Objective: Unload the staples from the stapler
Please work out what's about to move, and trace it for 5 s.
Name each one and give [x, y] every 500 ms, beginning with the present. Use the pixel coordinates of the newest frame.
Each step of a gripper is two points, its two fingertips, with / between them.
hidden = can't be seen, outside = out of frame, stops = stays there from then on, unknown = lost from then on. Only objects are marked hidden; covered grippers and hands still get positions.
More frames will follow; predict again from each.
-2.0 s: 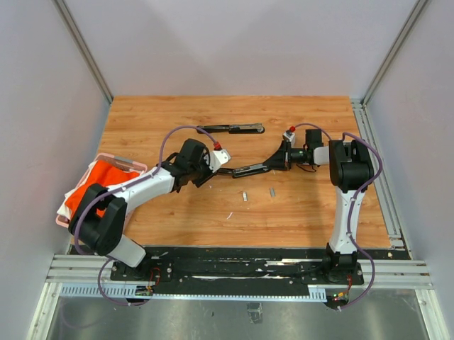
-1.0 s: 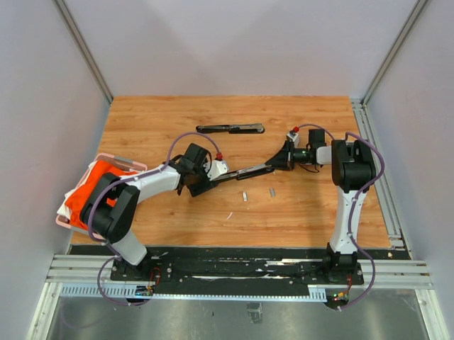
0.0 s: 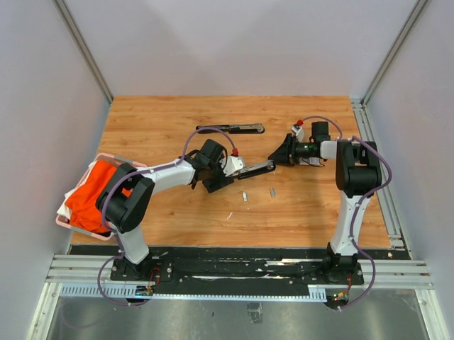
robot's left gripper: [212, 171]/[218, 187] [215, 172]/[220, 185] [220, 172]/[226, 183] [222, 178]/[225, 183] [223, 178]/[225, 183] [224, 179]/[226, 183] [226, 178]/[228, 182] [227, 177]/[229, 181] [227, 176]/[229, 180] [226, 176]/[229, 180] [217, 165]/[225, 175]
robot's right gripper: [269, 158]/[272, 162] [278, 150]/[284, 152] [270, 163]/[277, 152] [260, 181]/[261, 163] [252, 183]/[249, 167] [249, 183]/[244, 168] [245, 180]/[240, 165] [240, 177]/[237, 165] [239, 173]/[237, 162] stops

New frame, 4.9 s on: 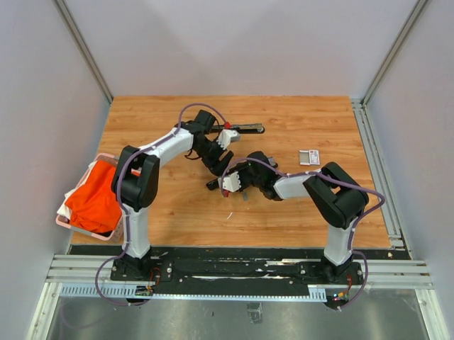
black stapler: [241, 174] [240, 174] [236, 171] [236, 175] [236, 179] [235, 181] [235, 183] [235, 181] [236, 182] [234, 184] [234, 175]
robot's left gripper: [219, 167]/[226, 177] [202, 148]/[214, 160] [175, 154]/[190, 166] [168, 160]/[184, 172] stops
robot's right gripper: [238, 172]/[237, 165] [240, 176]/[238, 168] [234, 172]/[232, 164] [234, 180]/[232, 172] [237, 188]/[235, 182] [236, 191]/[234, 185] [236, 194]/[233, 190] [235, 189]/[233, 185] [238, 192]/[236, 187] [235, 195]/[234, 191] [233, 185]/[232, 179]

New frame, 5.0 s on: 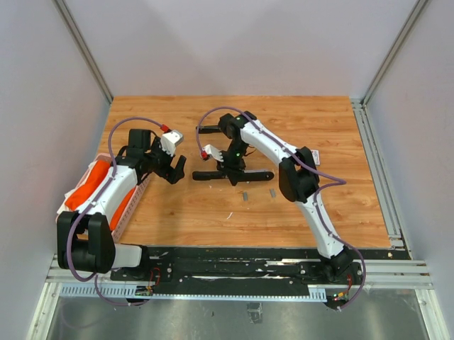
black stapler: [233, 176] [236, 164] [237, 155] [236, 151] [234, 150] [232, 150] [231, 153] [229, 156] [227, 154] stops
robot's left gripper: [168, 162]/[184, 175] [168, 161]/[184, 173] [162, 156]/[180, 168] [159, 154]/[177, 166] [158, 152]/[177, 163] [158, 149]/[177, 160] [157, 148]/[177, 159] [157, 147]/[177, 158] [169, 156]/[185, 166] [174, 151]/[189, 161] [182, 145]/[196, 153]
robot's right gripper: [233, 185]/[232, 180] [236, 170]/[235, 163] [237, 162]/[237, 155] [237, 153]/[237, 145] [233, 148]/[233, 141] [228, 150]/[228, 142] [227, 152]/[228, 139] [226, 160]/[227, 144] [227, 160]/[228, 149] [227, 166]/[228, 152] [247, 157]/[249, 144]

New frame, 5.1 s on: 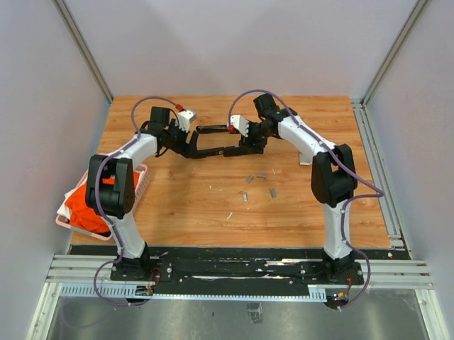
robot's left gripper: [184, 144]/[197, 152] [176, 145]/[190, 153] [169, 155]/[183, 165] [169, 156]/[183, 167] [168, 158]/[182, 169] [168, 158]/[182, 169] [165, 156]/[180, 167] [165, 153]/[180, 163] [166, 147]/[182, 155] [166, 145]/[182, 154] [160, 145]/[179, 156]
robot's right gripper: [249, 153]/[250, 140] [236, 158]/[234, 146] [228, 161]/[226, 148] [225, 159]/[222, 145] [225, 162]/[222, 150] [226, 158]/[224, 151] [228, 157]/[227, 149] [233, 153]/[233, 145] [233, 155]/[234, 146] [229, 162]/[230, 146] [233, 171]/[234, 153]

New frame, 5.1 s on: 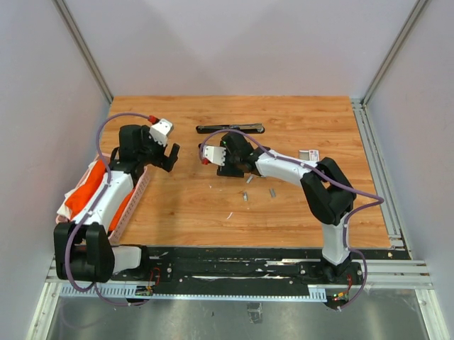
robot's left gripper: [157, 145]/[177, 157] [147, 154]/[169, 168] [145, 164]/[168, 177] stops
robot's right gripper: [235, 169]/[237, 151] [242, 166]/[246, 148] [241, 162]/[246, 144] [245, 164]/[249, 147] [254, 160]/[258, 142] [250, 155]/[254, 138] [253, 154]/[259, 136] [298, 139]/[312, 125] [305, 140]/[318, 128] [305, 146]/[318, 134] [303, 151]/[314, 138]

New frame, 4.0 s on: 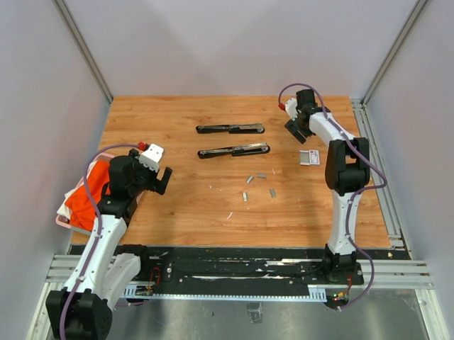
robot's right gripper: [305, 140]/[318, 128] [305, 147]/[317, 135] [302, 152]/[313, 138] [291, 150]/[301, 135] [276, 160]/[279, 149] [264, 169]/[265, 163] [261, 173]/[262, 168] [261, 174]/[261, 169] [260, 174]/[260, 169] [261, 175]/[261, 172] [261, 174]/[261, 173]

